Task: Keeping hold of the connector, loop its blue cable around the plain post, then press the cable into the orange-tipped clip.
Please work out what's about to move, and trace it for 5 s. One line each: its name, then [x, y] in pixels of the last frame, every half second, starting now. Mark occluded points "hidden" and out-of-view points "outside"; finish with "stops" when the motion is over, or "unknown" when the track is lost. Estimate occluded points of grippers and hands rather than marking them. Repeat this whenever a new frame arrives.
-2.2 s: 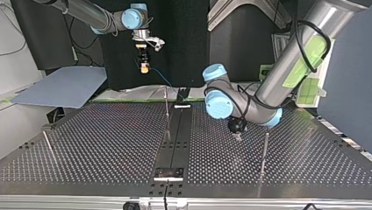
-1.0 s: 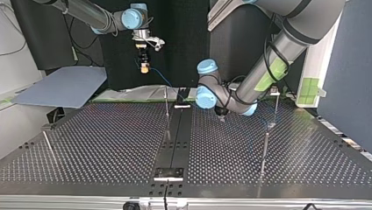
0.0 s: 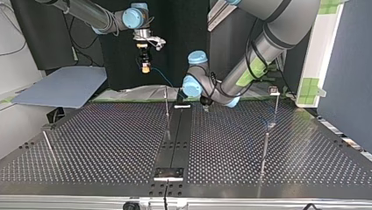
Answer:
robot's left gripper: [209, 108] [199, 99] [191, 94] [184, 88] [186, 87] [183, 84] [179, 79] [185, 79] [183, 80] [177, 80] [179, 82]
robot's right gripper: [147, 69] [148, 69] [149, 69] [149, 68] [149, 68] [149, 69] [150, 68] [152, 69] [151, 69] [153, 69] [155, 68]

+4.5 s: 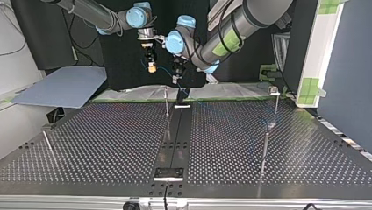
robot's left gripper: [177, 80] [179, 82] [179, 84] [175, 83] [167, 81] [172, 84] stops

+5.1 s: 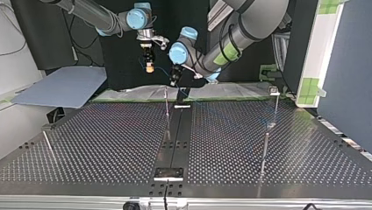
blue cable with connector: [205, 107] [203, 106] [203, 106] [203, 106] [202, 106] [201, 105] [200, 105] [199, 105] stops
robot's left gripper: [173, 85] [172, 88] [172, 90] [176, 87] [176, 88] [175, 91] [173, 92] [176, 94] [177, 100] [179, 103] [181, 106]
robot's right gripper: [151, 69] [145, 71] [143, 73] [143, 73] [144, 71] [142, 76] [138, 79] [136, 80] [132, 82] [131, 86] [130, 90]

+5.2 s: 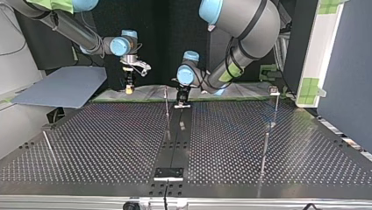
blue cable with connector: [196, 106] [196, 106] [196, 107] [196, 107] [196, 108] [197, 108] [197, 108] [197, 109] [197, 109] [198, 110] [199, 113]
robot's left gripper: [181, 106] [184, 101] [185, 99] [180, 88] [182, 75] [176, 70] [169, 73] [171, 73] [180, 72] [183, 73] [187, 70]
robot's right gripper: [130, 90] [131, 89] [131, 88] [131, 88] [131, 88] [132, 87] [132, 87] [133, 87] [133, 86] [134, 85] [136, 78]

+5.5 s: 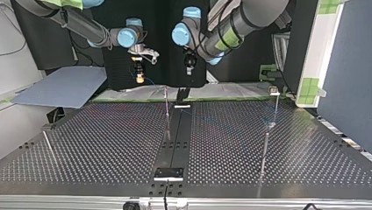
blue cable with connector: [200, 115] [200, 114] [200, 112] [202, 111] [204, 110] [205, 107] stops
robot's left gripper: [190, 71] [192, 71] [191, 71] [191, 71] [191, 72] [190, 74] [190, 74] [187, 75] [184, 75] [183, 78] [183, 78]
robot's right gripper: [141, 79] [138, 83] [139, 81] [143, 79] [153, 76] [153, 69] [150, 61] [150, 64] stops

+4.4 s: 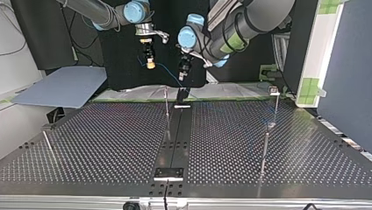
robot's left gripper: [183, 77] [181, 79] [190, 84] [188, 88] [183, 94] [183, 96] [183, 93] [187, 92] [187, 87] [186, 87] [187, 82]

